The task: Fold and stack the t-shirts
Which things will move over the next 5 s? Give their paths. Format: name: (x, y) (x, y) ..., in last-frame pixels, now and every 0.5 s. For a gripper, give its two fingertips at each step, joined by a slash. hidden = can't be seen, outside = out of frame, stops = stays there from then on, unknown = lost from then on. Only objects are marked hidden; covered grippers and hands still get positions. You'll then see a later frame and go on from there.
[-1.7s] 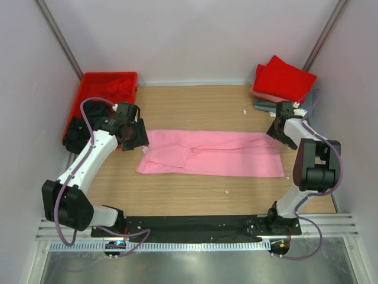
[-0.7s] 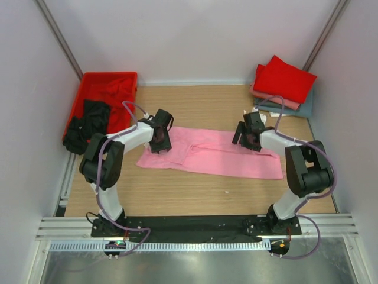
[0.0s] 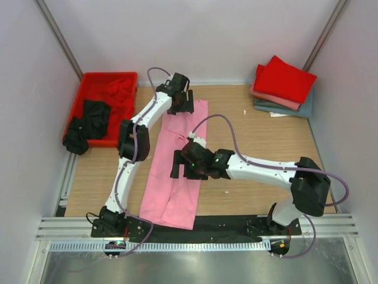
pink t-shirt: (175, 165) (176, 164) (177, 163) (178, 156) (184, 144) (184, 144) (184, 144) (184, 144) (184, 144) (185, 145) (188, 147)
robot's left gripper: (177, 113)/(191, 112) (150, 105)/(168, 103) (121, 159)/(139, 156) (114, 161)/(132, 158) (111, 160)/(130, 157) (120, 158)/(136, 153) (143, 185)/(157, 180) (145, 194)/(157, 188) (150, 191)/(159, 187) (157, 190)/(160, 189) (162, 198)/(169, 195)
robot's right gripper: (172, 175)/(191, 177) (203, 135)/(221, 140) (199, 114)/(211, 118) (199, 107)/(200, 107) (203, 96)/(205, 97) (220, 92)/(238, 96) (207, 186)/(223, 186) (204, 195)/(216, 196) (204, 197)/(210, 198) (206, 197)/(207, 198) (217, 200)/(217, 200)

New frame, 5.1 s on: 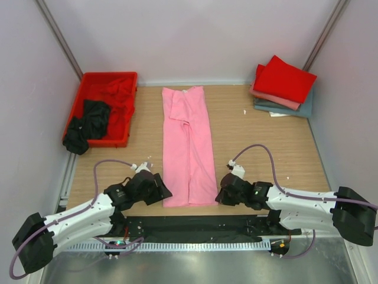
pink t-shirt: (188, 147) (188, 147) (188, 147) (189, 147) (189, 136) (188, 130) (188, 127) stops
robot's left gripper: (162, 198)/(171, 195) (161, 207)/(168, 203) (163, 204)/(165, 203) (166, 203)/(166, 203) (171, 182)/(171, 182) (164, 151)/(164, 151) (164, 139)/(164, 139) (166, 130)/(166, 130) (165, 128)/(166, 128) (157, 109)/(166, 106) (161, 150)/(169, 148)
robot's right gripper: (217, 200)/(217, 200) (216, 199)/(216, 199) (215, 199)/(215, 199) (221, 197)/(221, 197) (218, 176)/(218, 176) (217, 144)/(217, 144) (213, 134)/(213, 134) (211, 126)/(211, 126) (210, 125)/(211, 125) (208, 106)/(222, 108) (209, 149)/(210, 150)

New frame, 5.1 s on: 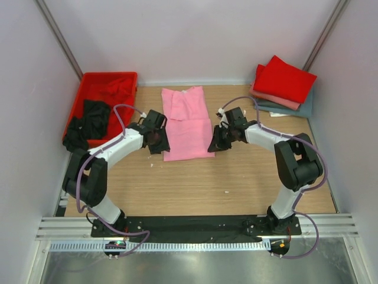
pink t-shirt: (188, 124) (188, 124) (188, 124) (188, 124) (188, 124) (188, 124) (192, 138) (195, 148) (196, 143) (197, 137) (197, 137)
robot's left gripper: (162, 152)/(169, 150) (164, 158)/(169, 157) (161, 155)/(169, 153) (158, 162)/(168, 158) (157, 161)/(167, 157) (166, 157)/(167, 156) (171, 171)/(171, 170) (167, 175)/(167, 175) (169, 150)/(169, 150) (166, 121)/(171, 118) (164, 120)/(175, 114)
robot's right gripper: (208, 151)/(209, 151) (210, 160)/(210, 160) (209, 154)/(219, 155) (208, 156)/(217, 158) (208, 153)/(213, 154) (209, 154)/(210, 154) (217, 170)/(218, 170) (221, 169)/(222, 169) (222, 150)/(223, 150) (214, 118)/(220, 120) (216, 114)/(230, 118)

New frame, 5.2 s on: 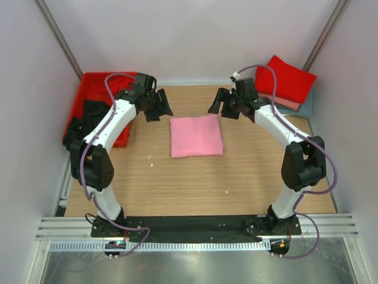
pink t-shirt: (197, 137) (197, 137) (197, 137) (194, 139) (207, 119) (221, 97) (237, 77) (255, 61) (272, 60) (277, 63) (281, 70)
robot's left gripper: (161, 119)/(173, 115) (146, 144)/(159, 142) (133, 163)/(147, 162) (132, 161)/(146, 160) (127, 160)/(142, 158) stops
robot's right gripper: (209, 112)/(222, 115) (214, 121)/(229, 125) (209, 119)/(220, 124) (208, 129)/(208, 129) (214, 103)/(214, 103) (225, 84)/(225, 84) (245, 58)/(245, 58) (266, 42)/(267, 42) (288, 42)/(288, 42) (297, 45)/(297, 46) (309, 60)/(309, 60)

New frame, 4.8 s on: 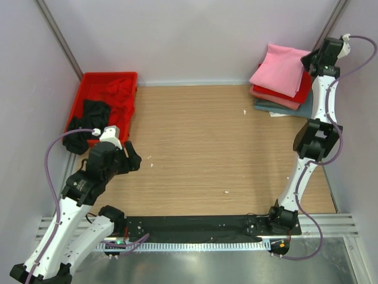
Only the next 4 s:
robot's right gripper: (304, 58)/(304, 59) (307, 63)/(307, 64) (307, 66)/(311, 72) (315, 67)/(326, 82) outside (200, 114)/(220, 119) (199, 167)/(219, 165) (202, 165)/(222, 164) (200, 169)/(219, 168)

